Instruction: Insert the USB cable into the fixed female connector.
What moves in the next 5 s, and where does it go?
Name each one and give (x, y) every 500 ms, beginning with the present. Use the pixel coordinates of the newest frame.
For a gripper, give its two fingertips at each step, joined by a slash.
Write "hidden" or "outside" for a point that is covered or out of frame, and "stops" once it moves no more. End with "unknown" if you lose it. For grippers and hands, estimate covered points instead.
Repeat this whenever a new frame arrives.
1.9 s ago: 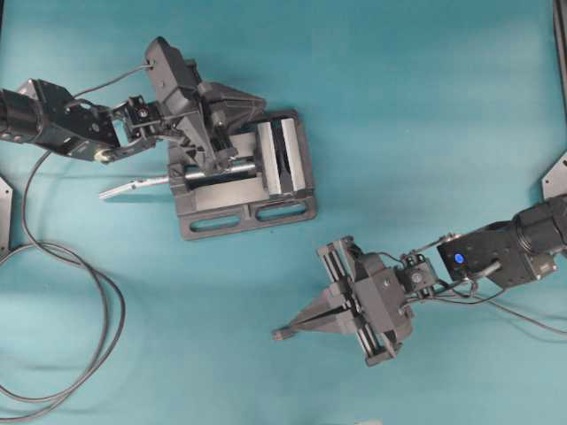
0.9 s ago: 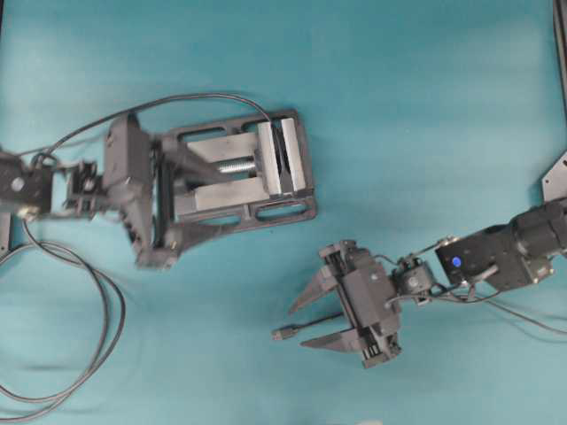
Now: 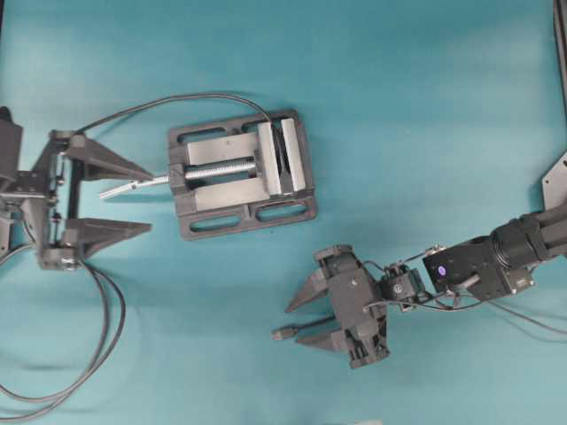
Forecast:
black USB cable plug: (285, 333) (285, 333) (286, 334) (287, 337) (291, 328) (285, 279) (286, 251) (291, 230) (294, 216) (295, 211) (291, 207)
robot's left gripper: (152, 170)/(150, 233) (115, 175)/(110, 236) (93, 181)/(87, 240) (89, 186)/(84, 244) (86, 189)/(82, 246) stops
robot's right gripper: (303, 347)/(290, 308) (299, 352)/(289, 322) (305, 351)/(298, 329) (306, 352)/(301, 337) (301, 342)/(298, 327) (283, 287)/(289, 273) (292, 240)/(304, 231) (290, 222)/(304, 216) (291, 220)/(306, 215) (293, 215)/(308, 211) (287, 209)/(302, 205)

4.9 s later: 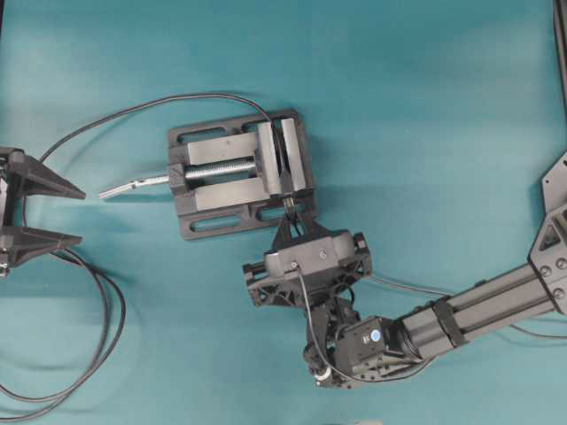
robot's right gripper: (286, 212)/(301, 208) (287, 205)/(302, 201) (287, 203)/(303, 200) (284, 201)/(300, 198) (280, 193)/(296, 190) (275, 186)/(291, 183) (275, 185)/(290, 182) (274, 185)/(290, 182) (273, 185)/(288, 182) (272, 192)/(287, 189) (271, 198)/(287, 195)

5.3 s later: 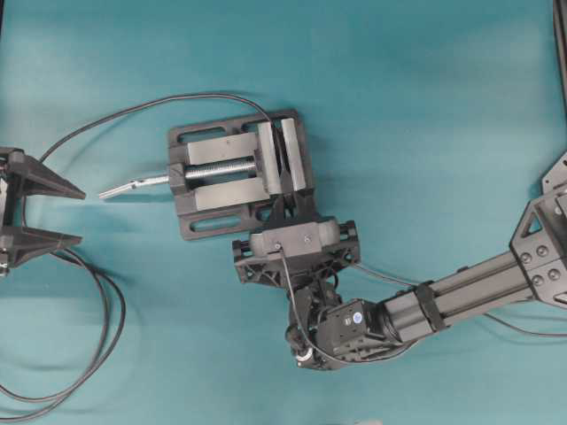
robot's right gripper: (272, 199)/(287, 196) (265, 209)/(296, 201) (257, 235)/(287, 222) (289, 253)/(318, 238) (305, 264)/(330, 243) (335, 256)/(353, 227) (380, 223)/(387, 190) (442, 213)/(442, 177) (470, 200)/(470, 164) (471, 206)/(470, 171) (473, 220)/(470, 184)

